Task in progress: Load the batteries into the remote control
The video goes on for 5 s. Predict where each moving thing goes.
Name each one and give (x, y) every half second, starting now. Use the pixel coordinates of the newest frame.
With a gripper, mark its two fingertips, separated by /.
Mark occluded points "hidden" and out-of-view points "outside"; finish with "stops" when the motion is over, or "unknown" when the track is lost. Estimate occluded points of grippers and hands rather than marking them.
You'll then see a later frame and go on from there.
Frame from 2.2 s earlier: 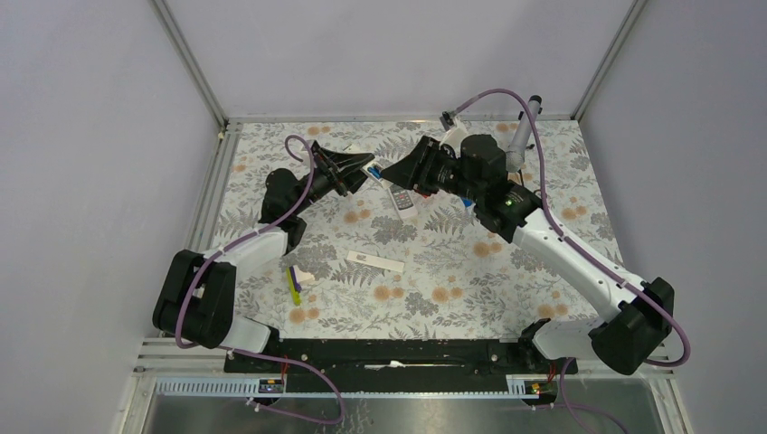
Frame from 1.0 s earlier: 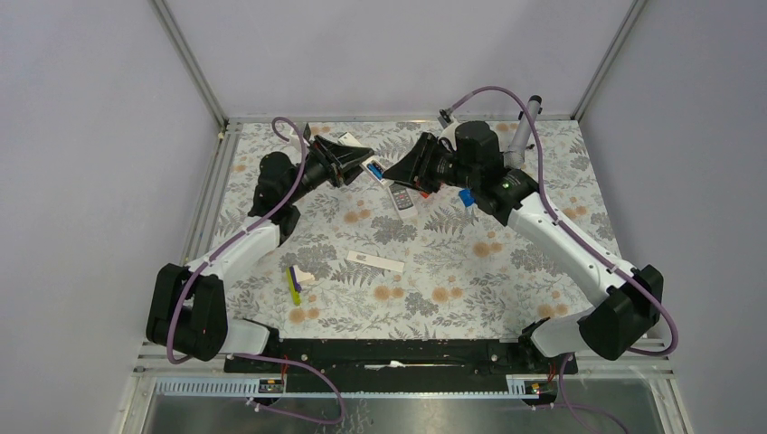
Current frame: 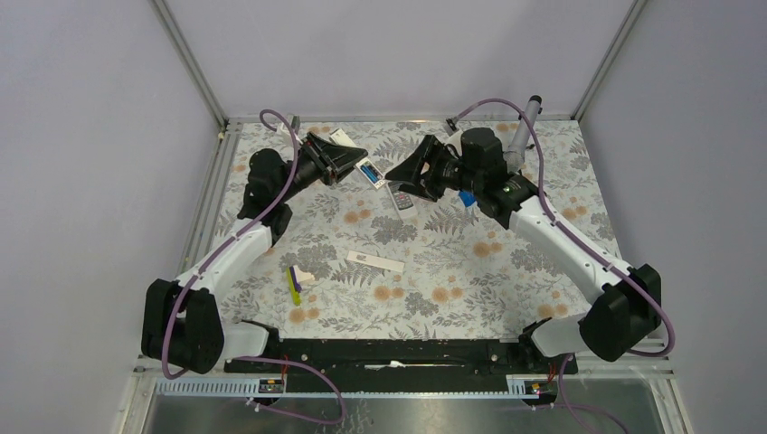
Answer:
white remote control: (358, 158) (358, 161) (357, 166) (356, 175) (364, 194) (372, 214) (388, 243) stops
robot's left gripper: (365, 155)/(366, 151) (367, 159)/(368, 156) (365, 166)/(367, 163) (359, 178)/(362, 174) (339, 180)/(352, 167) (278, 185)/(297, 170) (256, 198)/(282, 178) (283, 222)/(305, 202) (314, 236)/(337, 219) (331, 249)/(350, 234) (339, 251)/(354, 238)
robot's right gripper: (386, 175)/(399, 186) (376, 170)/(387, 173) (354, 203)/(372, 193) (355, 207)/(365, 198) (362, 208)/(370, 200) (391, 232)/(396, 222) (408, 253)/(411, 244) (412, 252)/(414, 241) (414, 256)/(420, 237) (398, 241)/(420, 239) (396, 253)/(417, 260)

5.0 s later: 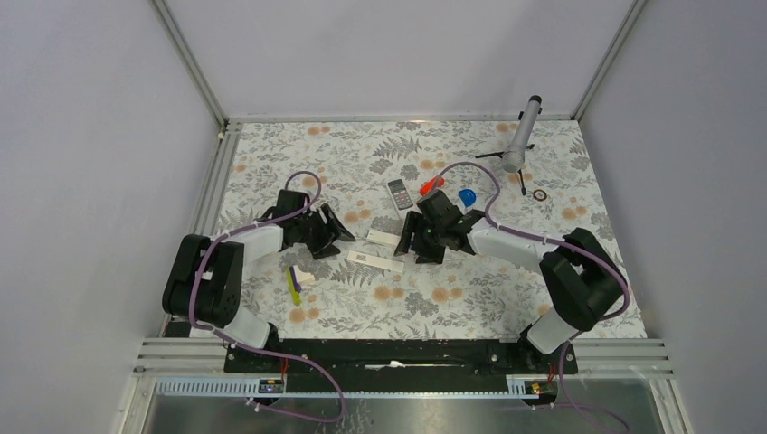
white battery cover: (375, 261) (373, 261) (375, 258) (380, 251) (387, 245) (396, 241) stops
robot's left gripper: (339, 251)/(354, 238) (345, 253)/(355, 243) (349, 248)/(357, 238) (354, 239)/(362, 229) (362, 237)/(370, 227) (371, 233)/(380, 222) (374, 230)/(383, 220) (373, 234)/(383, 224) (368, 232)/(379, 222) (358, 233)/(378, 220) (353, 237)/(378, 224)
robot's right gripper: (396, 253)/(416, 260) (387, 258)/(404, 265) (388, 258)/(403, 264) (393, 253)/(409, 259) (401, 244)/(418, 251) (411, 237)/(428, 243) (414, 236)/(431, 242) (413, 237)/(430, 244) (415, 240)/(434, 247) (417, 244)/(439, 253) (416, 241)/(431, 249)

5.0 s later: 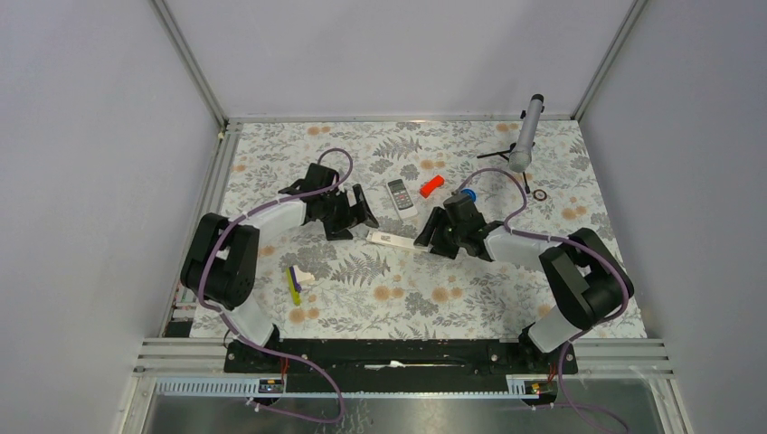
robot's right gripper: (416, 241)/(431, 249) (416, 241)/(424, 245) (417, 242)/(421, 244) (419, 244)/(423, 247) (416, 242)/(419, 244) (413, 240)/(416, 242) (415, 241)/(417, 243) (418, 242)/(420, 244) (418, 241)/(420, 243) (424, 249)/(434, 254) (424, 244)/(428, 246)

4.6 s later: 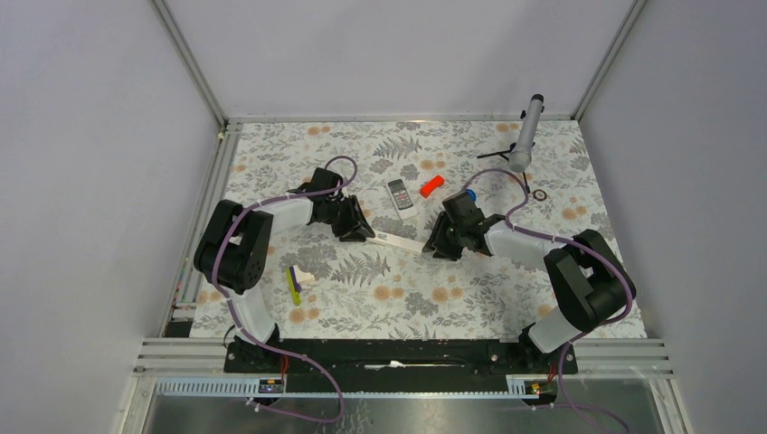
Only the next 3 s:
robot's left gripper: (365, 239)/(373, 235) (367, 237)/(372, 235) (368, 237)/(371, 235) (366, 235)/(370, 233) (355, 219)/(370, 212) (315, 174)/(346, 163) (261, 171)/(297, 160)
robot's right gripper: (425, 249)/(435, 254) (422, 244)/(425, 245) (420, 244)/(421, 245) (419, 241)/(421, 242) (411, 233)/(425, 237) (402, 180)/(424, 182) (496, 133)/(538, 142)

